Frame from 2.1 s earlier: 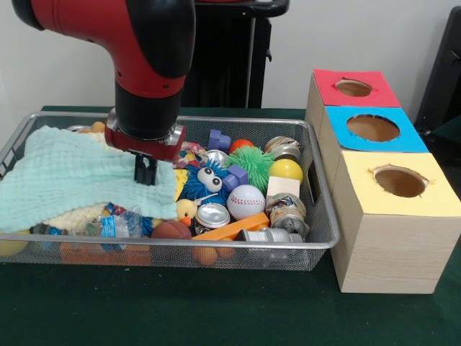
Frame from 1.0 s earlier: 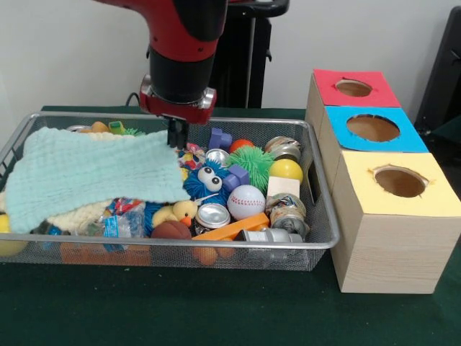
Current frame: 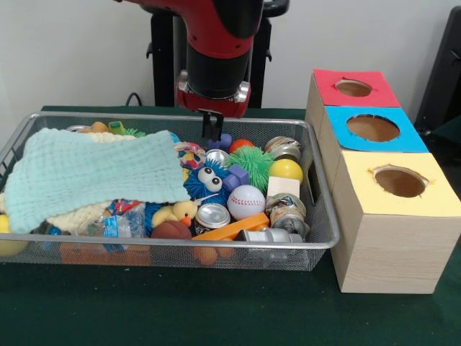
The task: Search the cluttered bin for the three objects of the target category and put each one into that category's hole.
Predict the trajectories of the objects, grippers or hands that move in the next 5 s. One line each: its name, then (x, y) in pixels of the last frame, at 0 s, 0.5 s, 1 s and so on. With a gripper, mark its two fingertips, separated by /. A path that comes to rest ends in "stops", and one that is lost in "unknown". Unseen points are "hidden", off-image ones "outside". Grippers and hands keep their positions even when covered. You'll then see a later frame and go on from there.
mint green cloth: (92, 173) (92, 173) (92, 173) (92, 173) (92, 173) (91, 173) (86, 175) (81, 177) (75, 179) (71, 179) (71, 179)
gripper: (207, 139)/(207, 139) (219, 140)/(219, 140) (218, 145)/(212, 144) (226, 146)/(201, 142) (220, 146)/(196, 142) (192, 150)/(167, 145) (159, 158)/(132, 151) (139, 174)/(112, 167) (128, 188)/(101, 181) (115, 186)/(111, 185) (112, 183)/(112, 183)

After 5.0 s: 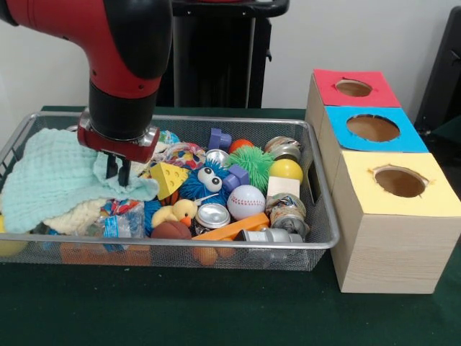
mint green cloth: (71, 179) (66, 177) (56, 178) (45, 182) (40, 187) (40, 187) (52, 181) (73, 181) stops
gripper: (112, 183)/(112, 183) (105, 169)/(105, 169) (87, 168)/(87, 168) (53, 173)/(53, 173) (52, 184)/(40, 180) (65, 190)/(35, 181) (101, 163)/(72, 155) (121, 139)/(92, 131) (124, 138)/(96, 131) (124, 139)/(96, 132) (120, 148)/(92, 140)

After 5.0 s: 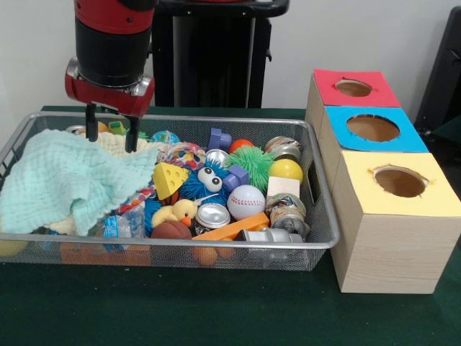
mint green cloth: (73, 181) (73, 181) (73, 181) (73, 181) (71, 181) (71, 181) (73, 177) (112, 147) (146, 135) (208, 118) (256, 102)
gripper: (120, 146)/(92, 139) (123, 154)/(95, 147) (121, 159)/(93, 152) (115, 163)/(87, 157) (101, 171)/(92, 169) (96, 177)/(96, 177) (107, 150)/(107, 150) (131, 90)/(131, 90) (168, 79)/(168, 79) (222, 66)/(222, 66) (275, 46)/(275, 46)

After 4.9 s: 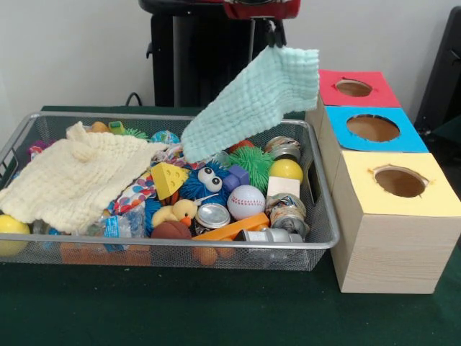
mint green cloth: (253, 100) (268, 107) (262, 123) (251, 136) (253, 137) (254, 138) (254, 138) (255, 137) (256, 133) stops
gripper: (270, 47)/(270, 47) (284, 57)/(284, 57) (274, 89)/(274, 89) (251, 131)/(251, 131) (245, 151)/(245, 151) (248, 152)/(242, 152) (254, 155)/(233, 155) (256, 151)/(233, 151) (245, 146)/(221, 145) (237, 158)/(211, 157) (225, 168)/(199, 167)

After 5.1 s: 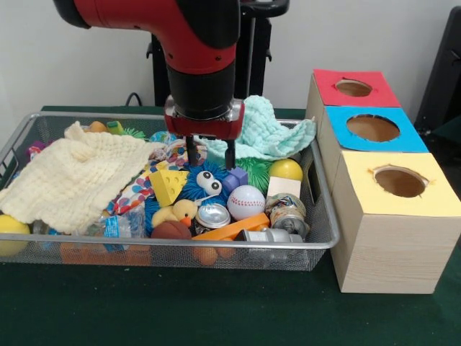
mint green cloth: (256, 133) (256, 133) (256, 133) (256, 133) (256, 132) (259, 131) (259, 131) (257, 132) (260, 132) (266, 132) (268, 132)
colorful polka dot cloth: (152, 176) (152, 176) (152, 176) (152, 176) (153, 173) (153, 169) (152, 169) (153, 168) (159, 163) (175, 150) (192, 142)
gripper: (220, 168)/(193, 166) (197, 162)/(170, 160) (197, 162)/(171, 160) (201, 161)/(177, 159) (199, 146)/(176, 145) (201, 154)/(179, 153) (203, 156)/(181, 155) (195, 155)/(195, 154) (196, 149)/(195, 149) (221, 117)/(221, 117) (255, 108)/(254, 108)

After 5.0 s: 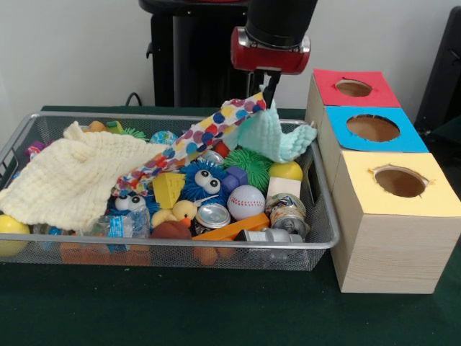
mint green cloth: (268, 132) (268, 138) (262, 143) (261, 144) (260, 145) (255, 147) (243, 153) (239, 156) stops
colorful polka dot cloth: (192, 142) (187, 157) (183, 175) (183, 180) (183, 181) (175, 188) (157, 194) (147, 196) (149, 197) (150, 197) (156, 196)
gripper: (255, 108)/(254, 108) (248, 128)/(247, 128) (247, 145)/(240, 145) (258, 154)/(232, 152) (264, 151)/(237, 149) (236, 159)/(209, 155) (166, 195)/(140, 188) (156, 206)/(130, 200) (159, 208)/(133, 202) (147, 206)/(147, 206) (155, 201)/(155, 201)

